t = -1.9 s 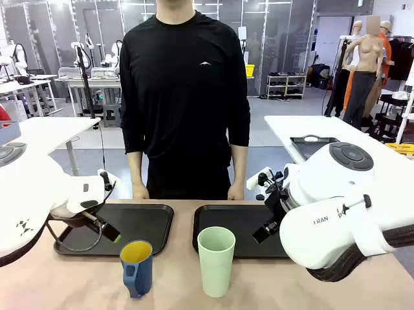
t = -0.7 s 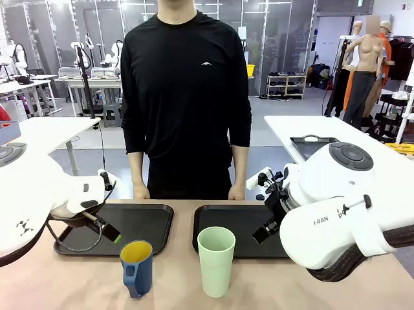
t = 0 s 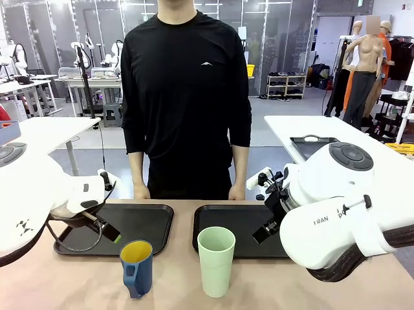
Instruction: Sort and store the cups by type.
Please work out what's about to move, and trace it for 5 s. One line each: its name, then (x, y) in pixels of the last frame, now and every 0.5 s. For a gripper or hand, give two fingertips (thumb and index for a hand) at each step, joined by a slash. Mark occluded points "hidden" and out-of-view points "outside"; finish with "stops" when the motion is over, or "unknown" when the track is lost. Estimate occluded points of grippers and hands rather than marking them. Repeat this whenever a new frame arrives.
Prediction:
hand on the right: (229, 202)/(234, 211) (229, 202)/(234, 211) (229, 202)/(233, 211) (228, 202)/(233, 211) (228, 201)/(233, 210) (228, 201)/(232, 209) (228, 200)/(232, 208) (227, 200)/(231, 208) (227, 152)/(233, 155) (231, 32)/(240, 25) (217, 88)/(228, 94)
robot's left gripper: (117, 238)/(96, 224) (117, 238)/(96, 224) (123, 214)/(102, 201) (122, 193)/(100, 178) (121, 197)/(100, 182) (97, 204)/(74, 193) (89, 211)/(65, 205) (88, 214)/(62, 210) stops
robot's right gripper: (280, 222)/(258, 238) (280, 222)/(258, 238) (274, 194)/(253, 214) (270, 171)/(247, 195) (279, 172)/(256, 195) (312, 177)/(288, 193) (331, 193)/(305, 202) (332, 205)/(306, 210) stops

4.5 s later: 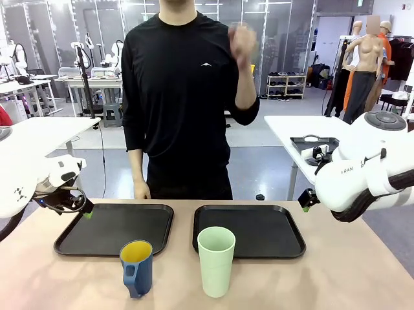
hand on the left: (150, 200)/(145, 208) (144, 200)/(139, 209) (137, 201)/(132, 209) (137, 202)/(133, 211) (144, 203)/(140, 212) (146, 203)/(141, 212) stops
hand on the right: (231, 32)/(240, 25) (217, 88)/(228, 94) (204, 144)/(217, 163) (197, 178)/(211, 205) (201, 179)/(214, 207) (202, 178)/(214, 206) stops
robot's right gripper: (332, 203)/(306, 208) (332, 203)/(306, 208) (332, 203)/(306, 208) (332, 203)/(306, 208) (334, 206)/(308, 213) (352, 206)/(331, 224) (348, 198)/(341, 226) (347, 201)/(346, 230) (344, 204)/(345, 233) (316, 214)/(322, 243) (297, 227)/(308, 257)

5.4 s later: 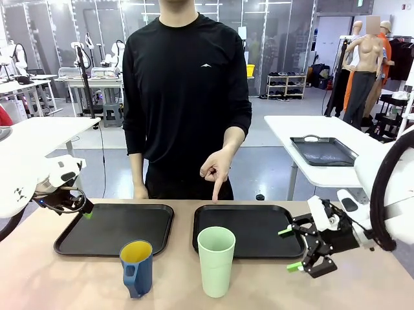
light green tumbler: (216, 261) (216, 261) (216, 261) (216, 261) (216, 261) (216, 261) (214, 260) (210, 259) (208, 258) stops
hand on the right: (202, 176)/(215, 203) (202, 176)/(214, 203) (201, 175)/(213, 203) (200, 175)/(212, 202) (200, 174)/(211, 202) (199, 174)/(210, 202) (199, 175)/(209, 202) (199, 175)/(209, 203) (199, 176)/(209, 203) (199, 177)/(209, 203) (198, 176)/(202, 196)
robot's right gripper: (281, 236)/(288, 267) (272, 234)/(280, 265) (273, 236)/(282, 267) (264, 236)/(274, 266) (247, 237)/(257, 264) (228, 243)/(238, 269) (217, 244)/(225, 269) (210, 243)/(217, 268) (204, 245)/(212, 270) (196, 249)/(205, 274) (193, 253)/(198, 269)

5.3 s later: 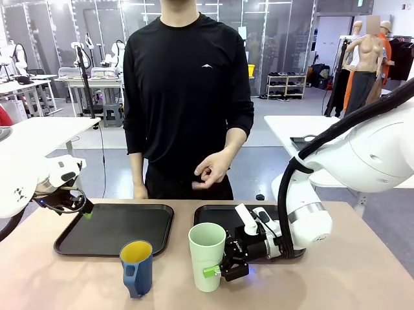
light green tumbler: (207, 256) (213, 247) (231, 240) (239, 241) (237, 241) (237, 241) (237, 241) (238, 241) (240, 235) (248, 208) (258, 186)
hand on the left: (148, 203)/(143, 211) (149, 204)/(144, 212) (148, 204)/(143, 212) (148, 203)/(143, 212) (148, 203)/(143, 211) (147, 202)/(142, 211) (145, 201)/(140, 210) (138, 201)/(133, 210) (138, 201)/(133, 209) (143, 200)/(139, 209) (147, 199)/(142, 208)
hand on the right: (197, 174)/(193, 186) (232, 200)/(236, 207) (227, 201)/(231, 210) (225, 201)/(229, 209) (222, 200)/(227, 208) (217, 150)/(223, 153) (211, 74)/(221, 73) (203, 165)/(217, 188) (204, 166)/(218, 190) (208, 167)/(221, 191) (209, 167)/(220, 192)
robot's right gripper: (195, 250)/(201, 272) (201, 240)/(208, 263) (218, 232)/(227, 259) (222, 233)/(232, 261) (222, 234)/(232, 261) (222, 234)/(232, 261) (222, 234)/(232, 261) (222, 234)/(232, 261) (223, 231)/(232, 258) (237, 200)/(243, 222) (252, 166)/(256, 182)

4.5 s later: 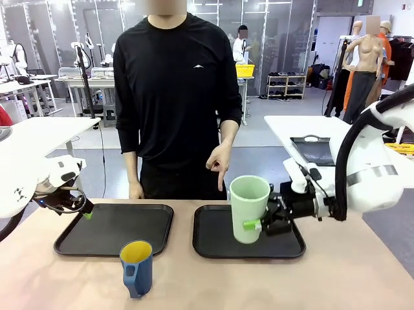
light green tumbler: (248, 208) (258, 186) (264, 172) (260, 189) (255, 198) (252, 205) stops
hand on the right: (208, 167)/(221, 191) (209, 167)/(220, 192) (209, 167)/(220, 192) (208, 167)/(219, 191) (208, 167)/(219, 192) (208, 168)/(219, 192) (208, 168)/(219, 192) (208, 168)/(219, 192) (217, 178)/(225, 197) (233, 198)/(236, 205) (231, 198)/(235, 206)
robot's right gripper: (237, 200)/(243, 222) (252, 166)/(256, 182) (255, 166)/(259, 181) (252, 182)/(254, 196) (247, 196)/(248, 209) (246, 200)/(246, 213) (247, 202)/(247, 216) (248, 203)/(248, 217) (256, 203)/(256, 217) (276, 202)/(275, 216) (286, 202)/(285, 216)

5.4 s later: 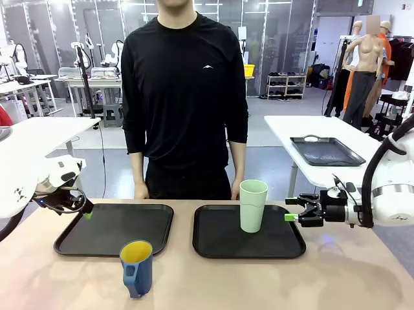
hand on the left: (149, 200)/(144, 209) (149, 200)/(144, 209) (148, 200)/(144, 209) (148, 200)/(143, 208) (116, 129)/(108, 129) (113, 67)/(106, 68) (149, 180)/(137, 207) (144, 185)/(133, 211) (146, 188)/(133, 214) stops
hand on the right: (232, 198)/(237, 206) (232, 198)/(237, 206) (231, 198)/(235, 206) (230, 199)/(234, 207) (230, 199)/(234, 207) (228, 198)/(233, 205) (225, 193)/(230, 196) (226, 190)/(230, 192) (224, 194)/(228, 197) (230, 197)/(235, 200) (230, 198)/(234, 201)
robot's left gripper: (88, 215)/(63, 211) (88, 215)/(63, 211) (88, 215)/(63, 211) (88, 215)/(63, 211) (88, 215)/(63, 211) (88, 215)/(63, 211) (88, 215)/(63, 211) (88, 215)/(63, 211) (88, 215)/(63, 211) (88, 215)/(63, 211) (77, 225)/(51, 220)
robot's right gripper: (286, 202)/(285, 216) (286, 202)/(285, 216) (286, 202)/(285, 216) (295, 211)/(294, 229) (304, 220)/(304, 246) (304, 216)/(304, 242) stops

